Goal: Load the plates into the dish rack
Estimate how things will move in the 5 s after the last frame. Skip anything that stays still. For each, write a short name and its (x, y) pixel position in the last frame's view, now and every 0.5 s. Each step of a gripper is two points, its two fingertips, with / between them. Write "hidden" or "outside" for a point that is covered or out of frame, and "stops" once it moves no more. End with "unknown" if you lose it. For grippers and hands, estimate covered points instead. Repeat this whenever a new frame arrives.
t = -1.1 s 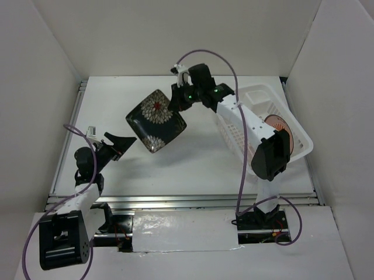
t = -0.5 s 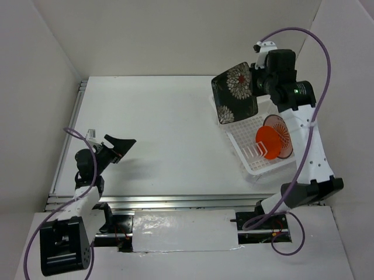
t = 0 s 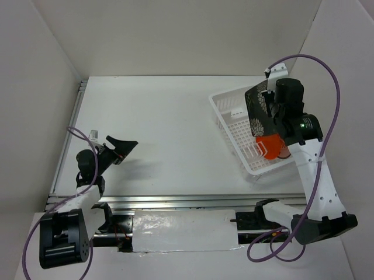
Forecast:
black square floral plate: (262, 108) (265, 115) (265, 127) (264, 133) (262, 138) (266, 141) (265, 142) (264, 143) stops
robot's right gripper: (276, 102)/(277, 102) (278, 105)/(278, 105) (278, 116)/(279, 116) (273, 119)/(273, 119) (272, 123)/(272, 122) (275, 129)/(275, 129) (274, 130)/(274, 129) (273, 130)/(273, 130) (270, 132)/(271, 131) (271, 129)/(277, 127) (251, 93)/(277, 90)

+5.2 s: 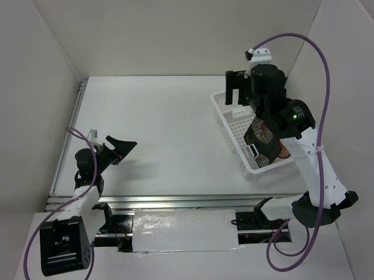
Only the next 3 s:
robot's left gripper: (128, 149)/(135, 142) (130, 130)/(143, 129) (153, 139)/(169, 143) (156, 141)/(172, 147) (155, 141)/(171, 146) stops
robot's right gripper: (229, 89)/(255, 86) (178, 129)/(197, 121) (193, 137)/(213, 134) (205, 142)/(225, 141) (220, 138)/(240, 142) stops

